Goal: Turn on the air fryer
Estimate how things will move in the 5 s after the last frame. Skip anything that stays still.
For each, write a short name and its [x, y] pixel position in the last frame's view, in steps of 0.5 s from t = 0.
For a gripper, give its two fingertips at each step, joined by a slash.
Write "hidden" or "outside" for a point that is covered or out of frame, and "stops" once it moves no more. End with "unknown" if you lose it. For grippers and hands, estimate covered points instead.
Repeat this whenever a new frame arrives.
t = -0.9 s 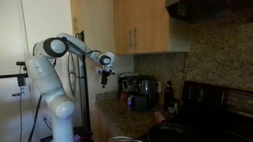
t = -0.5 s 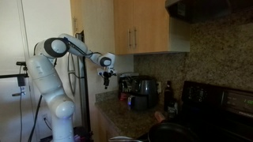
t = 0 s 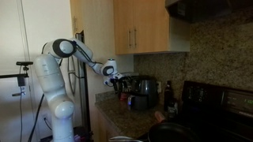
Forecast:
gripper: [117, 93]/[115, 89] [117, 93]/[116, 89] [125, 89]/[120, 87] [127, 90]/[123, 89] [128, 92]/[124, 90] [128, 91]/[124, 89] [128, 90]/[124, 88] [128, 90]/[124, 87] [130, 87]/[126, 84] [132, 84]/[129, 82] [131, 89]/[128, 86]

